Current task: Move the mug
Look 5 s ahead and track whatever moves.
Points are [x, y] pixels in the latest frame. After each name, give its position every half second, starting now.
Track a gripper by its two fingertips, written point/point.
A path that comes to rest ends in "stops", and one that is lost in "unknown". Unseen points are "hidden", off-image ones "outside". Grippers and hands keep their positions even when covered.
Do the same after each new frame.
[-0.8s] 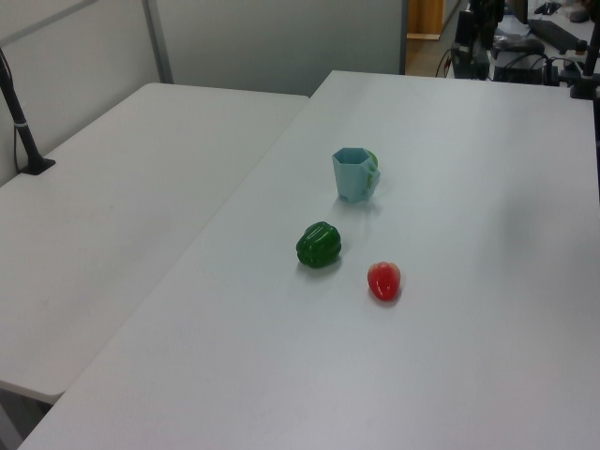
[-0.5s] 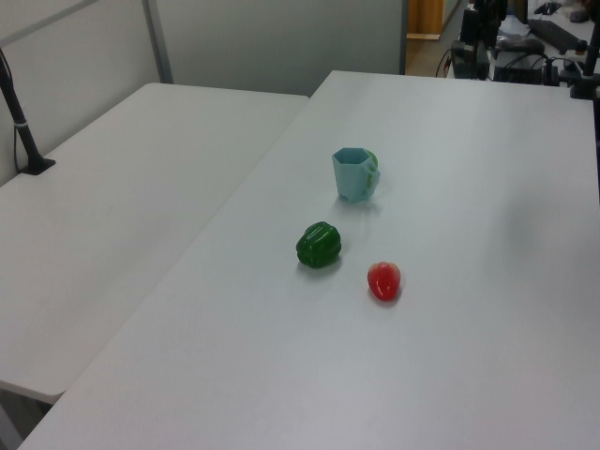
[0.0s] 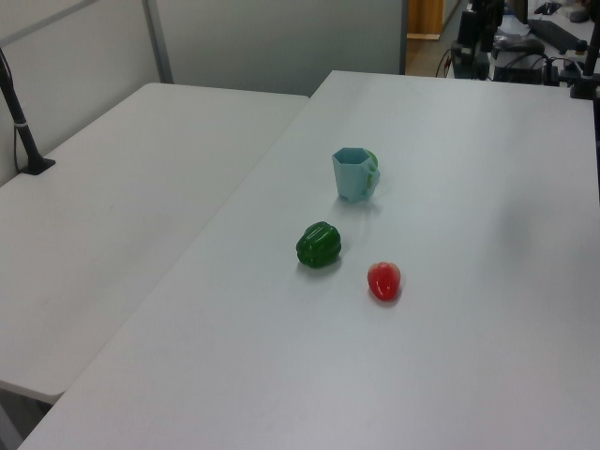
light blue hexagonal mug: [355, 174] [355, 174] [355, 174] [355, 174] [355, 174] [355, 174] [356, 174] [355, 173] [353, 170] [359, 157] [392, 149]
gripper: [485, 52]/[466, 65] [460, 76]/[443, 90] [443, 99]/[427, 114] [411, 143]/[394, 159] [396, 165]/[374, 179] [391, 169]/[369, 184] [385, 174]/[370, 185] [381, 181]/[374, 186] [379, 180]/[374, 184] [381, 164]/[375, 169] [422, 152]/[417, 156]

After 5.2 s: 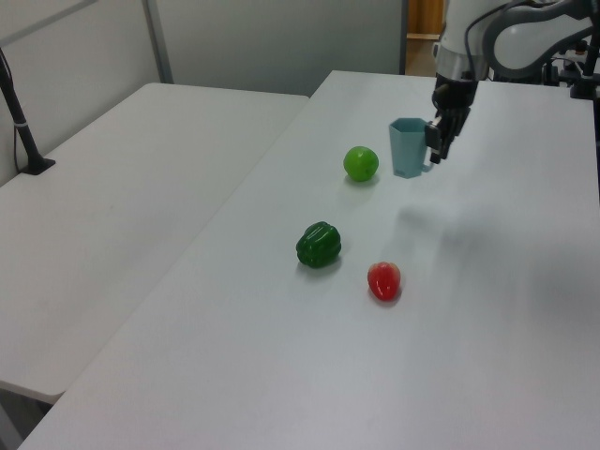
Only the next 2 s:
light blue hexagonal mug: [411, 148] [428, 167] [429, 193] [432, 197] [432, 198]
gripper: [441, 158]/[435, 162] [459, 174]/[453, 179] [460, 198]/[455, 203] [461, 202]/[454, 209] [469, 176]/[452, 194]

